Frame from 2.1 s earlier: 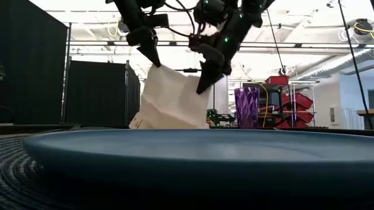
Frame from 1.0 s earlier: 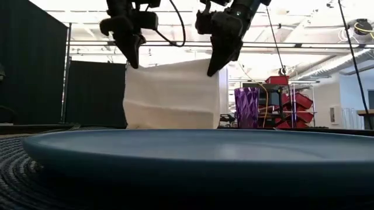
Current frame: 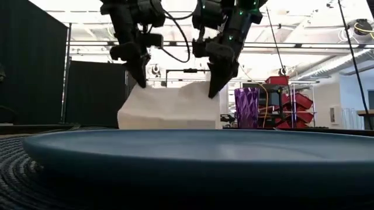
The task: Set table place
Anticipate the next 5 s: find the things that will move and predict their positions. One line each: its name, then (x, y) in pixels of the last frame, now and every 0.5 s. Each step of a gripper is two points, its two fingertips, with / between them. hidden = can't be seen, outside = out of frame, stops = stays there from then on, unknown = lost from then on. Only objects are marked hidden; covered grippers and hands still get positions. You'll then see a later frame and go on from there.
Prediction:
white cloth napkin: (169, 111) (174, 115) (180, 108) (187, 102) (189, 101) (186, 107) (191, 115) (194, 120) (193, 124) (192, 127) (192, 128)
left gripper: (143, 88)/(145, 87) (150, 96)/(152, 94) (148, 87)/(150, 86) (147, 79)/(149, 78) (143, 79)/(146, 78) (137, 91)/(140, 89) (149, 102)/(151, 100) (157, 110)/(159, 108) (158, 111)/(161, 108) (161, 110)/(164, 107) (175, 109)/(180, 107)
right gripper: (211, 99)/(209, 97) (212, 103)/(210, 101) (217, 89)/(215, 87) (222, 75)/(219, 74) (226, 73)/(224, 71) (230, 89)/(227, 87) (237, 106)/(234, 105) (239, 117)/(237, 115) (238, 120)/(236, 117) (236, 111)/(234, 108) (238, 80)/(236, 77)

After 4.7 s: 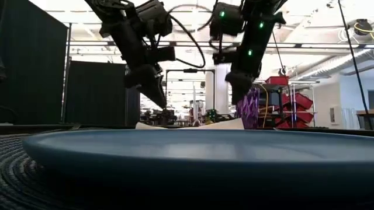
white cloth napkin: (192, 128) (192, 128) (189, 128) (106, 128) (58, 129) stops
left gripper: (164, 109)/(166, 106) (183, 109)/(189, 107) (165, 130)/(172, 128) (96, 129)/(111, 128) (48, 134)/(63, 131) (60, 102)/(70, 98) (25, 104)/(36, 102) (7, 119)/(18, 117) (15, 117)/(29, 114) (31, 116)/(46, 113) (51, 124)/(63, 122)
right gripper: (234, 106)/(233, 103) (240, 63)/(238, 61) (250, 48)/(245, 44) (256, 51)/(251, 47) (257, 51)/(252, 48) (258, 52)/(252, 48) (258, 51)/(253, 47) (258, 50)/(253, 47) (258, 51)/(252, 47) (259, 51)/(254, 48) (261, 53)/(256, 50)

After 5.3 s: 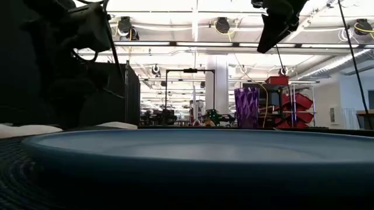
white cloth napkin: (58, 130) (35, 131) (12, 132) (15, 131) (20, 130) stops
left gripper: (63, 129)/(74, 128) outside outside outside outside outside outside outside outside (116, 23)/(119, 21) (103, 53)/(111, 53)
right gripper: (262, 54)/(258, 51) (262, 54)/(257, 51) (262, 54)/(257, 51) (262, 53)/(257, 50) (262, 53)/(256, 50) (262, 53)/(256, 50) (262, 53)/(256, 50) (262, 53)/(256, 50) (259, 52)/(254, 49) (242, 54)/(238, 49) (226, 58)/(223, 53)

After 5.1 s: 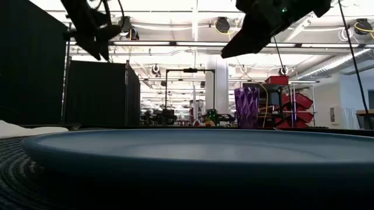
metal fork: (63, 129) (63, 129) (63, 129) (63, 129) (64, 129) (66, 129) (69, 128) (71, 128) (75, 113) (69, 94) (61, 74)
left gripper: (99, 60)/(109, 61) (89, 82)/(101, 82) (73, 102)/(85, 101) (57, 116)/(69, 114) (56, 123)/(70, 122) (56, 125)/(70, 125) (57, 128)/(70, 128) (61, 128)/(67, 128) (65, 113)/(68, 113) (58, 92)/(62, 91) (49, 69)/(53, 69)
right gripper: (223, 58)/(221, 53) (230, 72)/(227, 68) (235, 80)/(231, 77) (235, 81)/(232, 78) (236, 82)/(233, 79) (237, 83)/(234, 80) (239, 84)/(236, 81) (239, 84)/(235, 81) (238, 84)/(235, 80) (245, 91)/(242, 88) (254, 101)/(251, 98)

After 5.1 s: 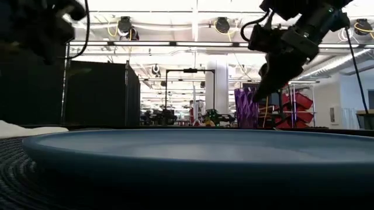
metal fork: (60, 70) (42, 91) (25, 112) (23, 127) (32, 129) stops
left gripper: (47, 65)/(51, 64) outside outside outside outside outside outside (131, 44)/(134, 42) (125, 41)/(128, 39) (117, 38)/(120, 34) (117, 46)/(121, 43)
right gripper: (255, 103)/(252, 100) (259, 106)/(256, 103) (263, 109)/(259, 106) (264, 110)/(260, 107) (264, 110)/(260, 107) (264, 110)/(260, 107) (243, 87)/(242, 79) (223, 65)/(223, 52) (186, 71)/(184, 61) (144, 86)/(140, 80) (153, 98)/(150, 92)

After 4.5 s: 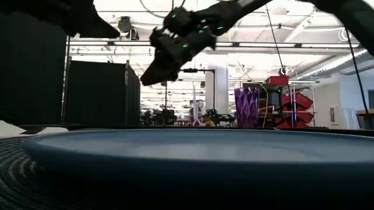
left gripper: (117, 38)/(120, 34) (117, 46)/(121, 43) (118, 68)/(123, 66) (110, 105)/(116, 104) (106, 119)/(115, 118) (111, 127)/(118, 126) (146, 119)/(151, 116) (133, 94)/(138, 92) (120, 104)/(127, 101) (123, 111)/(129, 109) (127, 116)/(133, 114)
right gripper: (144, 86)/(140, 80) (153, 98)/(150, 92) (167, 99)/(165, 93) (183, 64)/(181, 59) (192, 35)/(190, 32) (196, 31)/(194, 28) (195, 33)/(192, 30) (181, 78)/(179, 73) (168, 116)/(165, 109) (164, 110)/(160, 104) (165, 101)/(160, 96)

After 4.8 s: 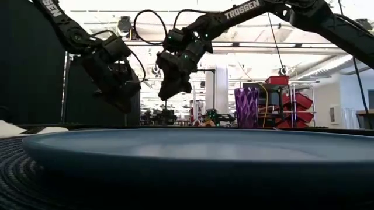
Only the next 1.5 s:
left gripper: (126, 114)/(131, 112) (128, 119)/(134, 117) (131, 123)/(137, 121) (133, 128)/(139, 126)
right gripper: (163, 101)/(158, 96) (167, 102)/(162, 96) (171, 102)/(167, 97) (175, 103)/(171, 97)

